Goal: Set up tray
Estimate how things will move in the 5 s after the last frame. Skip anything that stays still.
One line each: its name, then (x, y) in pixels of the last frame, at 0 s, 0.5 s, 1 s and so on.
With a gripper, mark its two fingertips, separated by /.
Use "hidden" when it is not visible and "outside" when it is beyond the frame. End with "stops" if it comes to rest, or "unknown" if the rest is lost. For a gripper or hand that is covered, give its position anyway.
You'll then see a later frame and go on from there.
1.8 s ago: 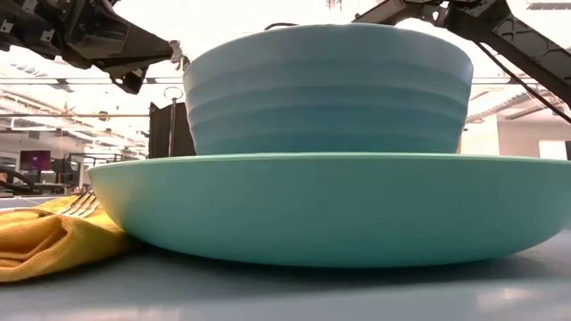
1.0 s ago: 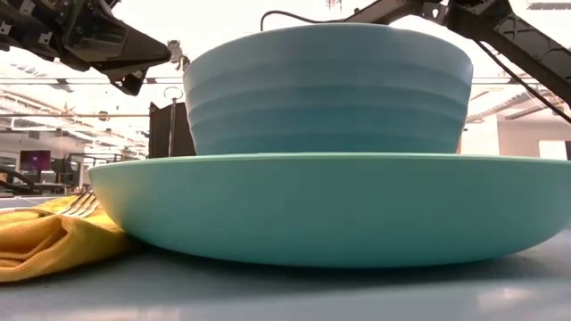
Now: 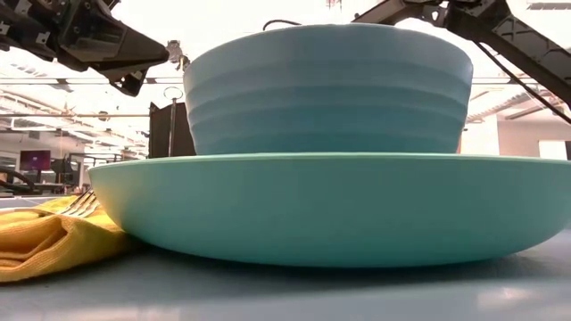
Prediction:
robot's left gripper: (165, 51)/(161, 47) (164, 52)/(160, 48) (159, 52)/(155, 48) (146, 37)/(140, 32) (144, 35)/(138, 29) (142, 33)/(136, 28) (142, 34)/(136, 28) (142, 34)/(136, 28) (142, 34)/(136, 28) (135, 30)/(129, 24) (135, 30)/(129, 24)
robot's right gripper: (272, 178)/(272, 176) (272, 179)/(273, 178) (277, 146)/(284, 150) (302, 157)/(315, 166) (312, 176)/(326, 184) (309, 186)/(323, 194) (304, 186)/(316, 193) (302, 189)/(312, 195) (304, 191)/(304, 191) (296, 181)/(296, 181) (289, 135)/(289, 135)

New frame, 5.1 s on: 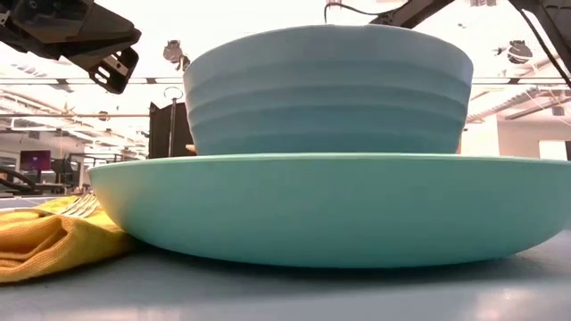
orange-handled spoon: (243, 153) (228, 131) (214, 109) (195, 103) (170, 120) (145, 136) (111, 138) (87, 170) (77, 151) (71, 151) (68, 164)
robot's left gripper: (135, 30)/(129, 24) (133, 29)/(127, 23) outside outside outside outside outside outside outside outside outside
robot's right gripper: (289, 129)/(289, 129) (290, 120)/(290, 120) (277, 92)/(277, 92) (264, 73)/(264, 73) (253, 82)/(253, 82) (219, 86)/(219, 86) (201, 75)/(201, 75) (181, 108)/(181, 108) (171, 100)/(171, 100) (162, 99)/(162, 99) (155, 112)/(155, 112)

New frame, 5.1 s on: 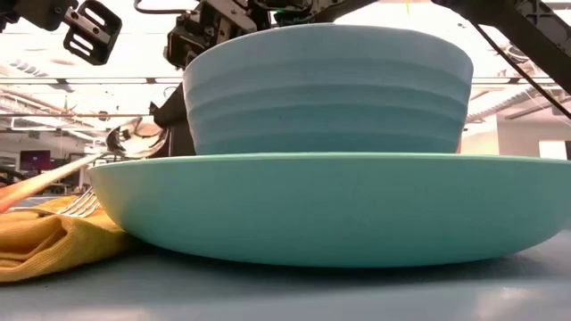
orange-handled spoon: (68, 168) (66, 166) (66, 165) (60, 207) (65, 216) stops
robot's left gripper: outside outside outside outside outside outside outside (160, 118)/(160, 118) (140, 109)/(140, 109) (139, 141)/(139, 141) (127, 176)/(127, 176)
robot's right gripper: (156, 113)/(156, 113) (156, 113)/(156, 113) (155, 112)/(155, 112) (151, 106)/(151, 110) (149, 109)/(150, 116) (136, 66)/(137, 66) outside outside outside outside outside

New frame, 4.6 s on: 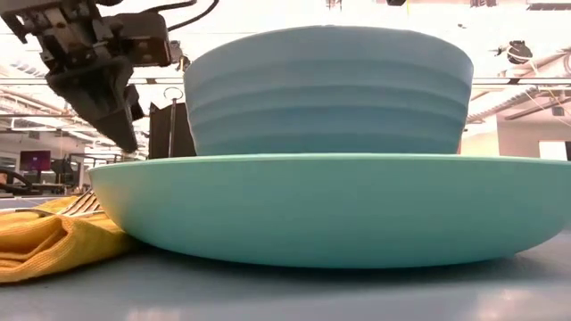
metal fork: (50, 209) (50, 209) (49, 209) (47, 210) (44, 211) (43, 211) (27, 210) (19, 208) stops
robot's left gripper: (137, 146)/(137, 146) (128, 180)/(128, 180) (128, 186)/(128, 186) (121, 190)/(121, 190) (120, 187)/(120, 187) (63, 182)/(63, 182) (46, 222)/(46, 222) (12, 206)/(12, 206) (28, 182)/(28, 182) (24, 195)/(24, 195) outside

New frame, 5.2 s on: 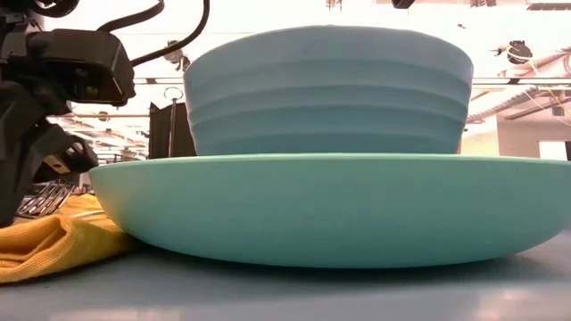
robot's left gripper: outside (99, 165)/(99, 165) (161, 165)/(161, 164) (154, 178)/(148, 171) (157, 186)/(151, 178) (154, 192)/(148, 185) (156, 199)/(149, 192) (154, 202)/(149, 197) (145, 199)/(144, 198) (147, 199)/(147, 198) (149, 200)/(149, 199)

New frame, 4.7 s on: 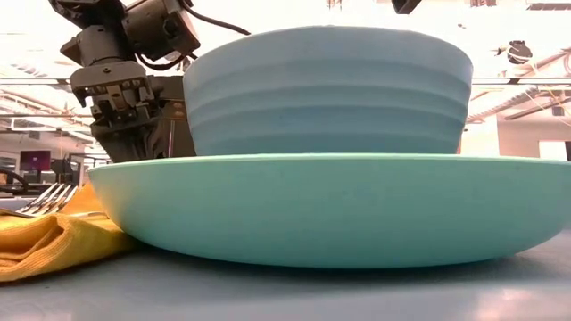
robot's left gripper: (149, 200)/(149, 199) (150, 199)/(150, 199) (156, 198)/(156, 197) (152, 199)/(152, 199) (140, 200)/(140, 200) (118, 200)/(118, 200) (116, 194)/(116, 194) (116, 191)/(120, 187) (123, 175)/(127, 170) (154, 78)/(155, 70) (162, 59)/(164, 53)
robot's right gripper: outside outside outside outside outside outside outside outside outside outside (320, 26)/(320, 26)

